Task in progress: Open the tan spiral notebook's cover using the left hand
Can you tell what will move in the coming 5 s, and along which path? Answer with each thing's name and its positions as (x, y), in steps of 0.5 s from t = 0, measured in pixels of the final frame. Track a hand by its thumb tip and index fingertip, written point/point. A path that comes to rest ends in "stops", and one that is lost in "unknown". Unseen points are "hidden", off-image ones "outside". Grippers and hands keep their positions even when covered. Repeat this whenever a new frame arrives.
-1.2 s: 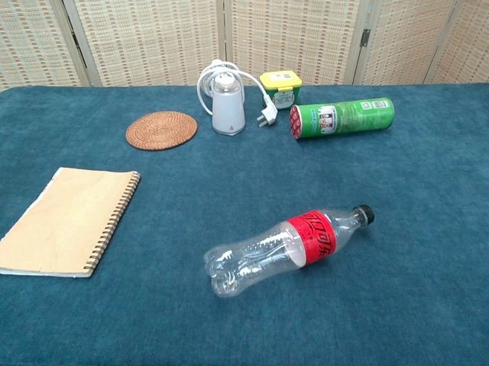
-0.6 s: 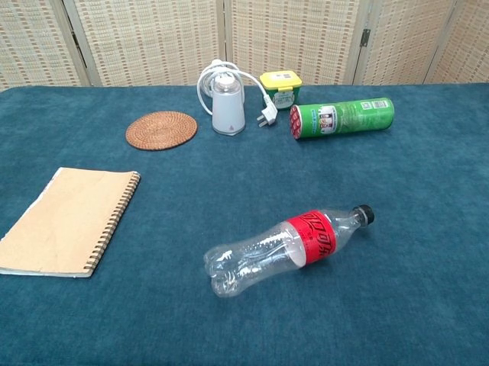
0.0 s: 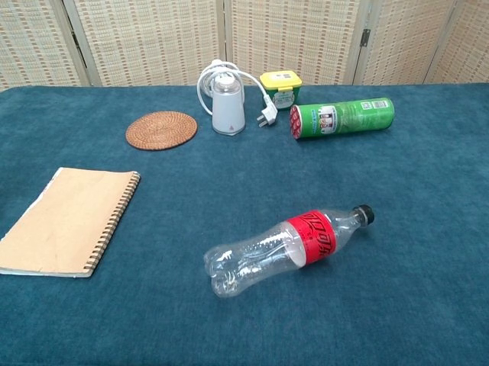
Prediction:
tan spiral notebook: (68, 222) (68, 222) (68, 222) (71, 222) (77, 221) (94, 219) (121, 213) (149, 203) (148, 206) (116, 207) (99, 213)
left robot hand: outside outside (2, 218)/(29, 154) (11, 223)/(49, 159) (28, 223)/(65, 159) (45, 224)/(80, 163) (72, 216)/(102, 156) (105, 196)/(131, 156) (108, 180)/(126, 176) (84, 157)/(100, 164) (116, 148)/(125, 163)

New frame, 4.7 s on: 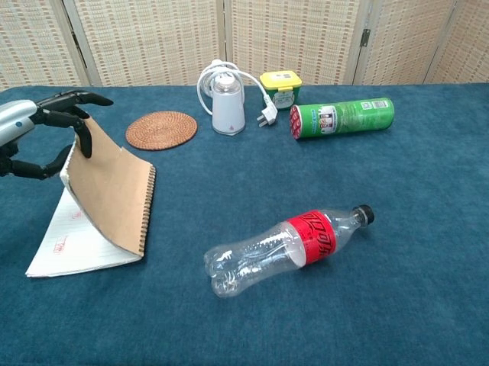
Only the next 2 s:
tan spiral notebook: (99, 207) (99, 218) (134, 210) (143, 213) (143, 213)
left robot hand: (72, 146)/(88, 156) (145, 149)/(151, 168) (216, 163)/(252, 133) (126, 114)/(117, 74) outside

